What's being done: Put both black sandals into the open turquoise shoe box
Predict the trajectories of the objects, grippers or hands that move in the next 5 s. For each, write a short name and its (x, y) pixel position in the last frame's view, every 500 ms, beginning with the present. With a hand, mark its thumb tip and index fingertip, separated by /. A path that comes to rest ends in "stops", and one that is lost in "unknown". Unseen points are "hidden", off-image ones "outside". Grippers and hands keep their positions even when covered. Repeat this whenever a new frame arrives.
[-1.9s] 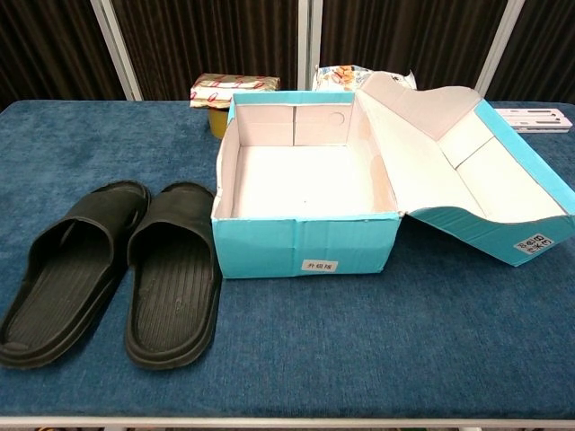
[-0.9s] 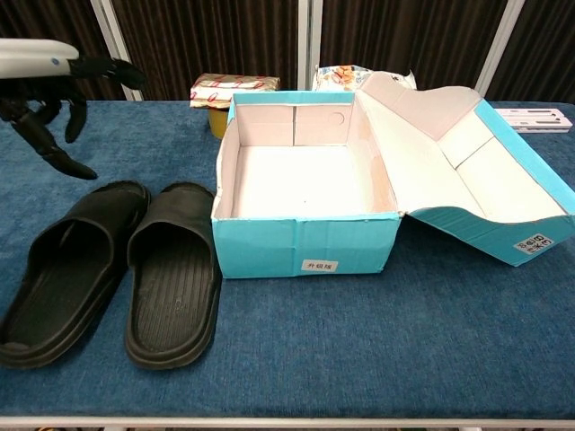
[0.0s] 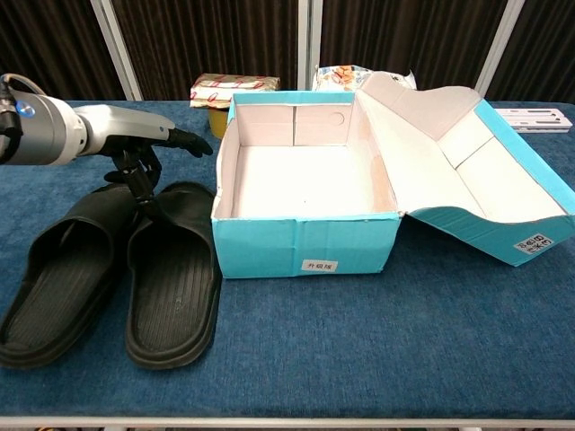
black sandal: (174, 275) (174, 276) (171, 262) (153, 212) (175, 136) (281, 71) (326, 102) (340, 131) (345, 158) (343, 172) (342, 174)
left robot hand: (168, 224)/(212, 152) (175, 242)/(212, 176) (176, 230)/(202, 179) (149, 176)/(164, 136) (161, 104)/(166, 65) (266, 48)/(258, 7) (303, 76)/(306, 29) (311, 106)/(324, 53) (318, 139)/(325, 89) (323, 157)/(328, 100) (327, 158)/(336, 70)

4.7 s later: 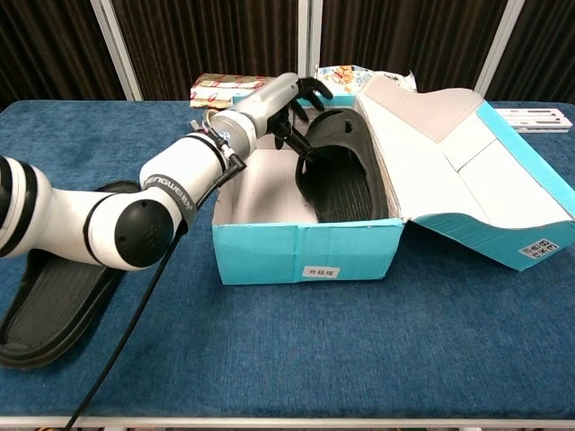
black sandal: (73, 275) (73, 275) (73, 275) (73, 275) (73, 277) (82, 241) (119, 134) (202, 90) (254, 113) (258, 150) (256, 173)
left robot hand: (325, 162)/(332, 97) (299, 149)/(313, 54) (158, 112)/(188, 20) (90, 193)/(135, 113) (79, 244)/(128, 176) (82, 215)/(119, 158) (96, 108)/(116, 58) (176, 66)/(183, 14) (231, 96)/(239, 36) (238, 139)/(247, 82) (240, 168)/(248, 116)

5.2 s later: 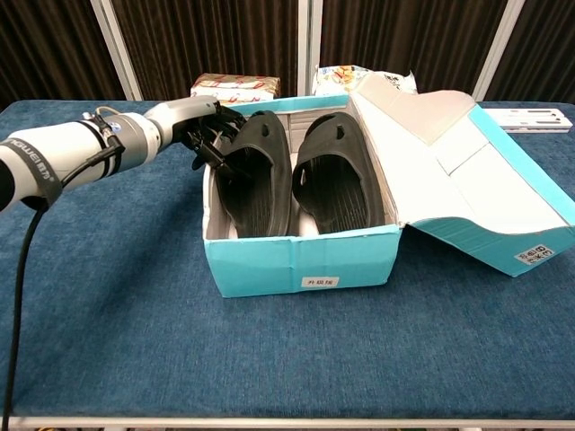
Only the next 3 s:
left robot hand: (241, 178)/(248, 126) (236, 173)/(258, 102) (223, 171)/(271, 114) (217, 195)/(260, 145) (209, 177)/(247, 119) (191, 143)/(229, 83) outside

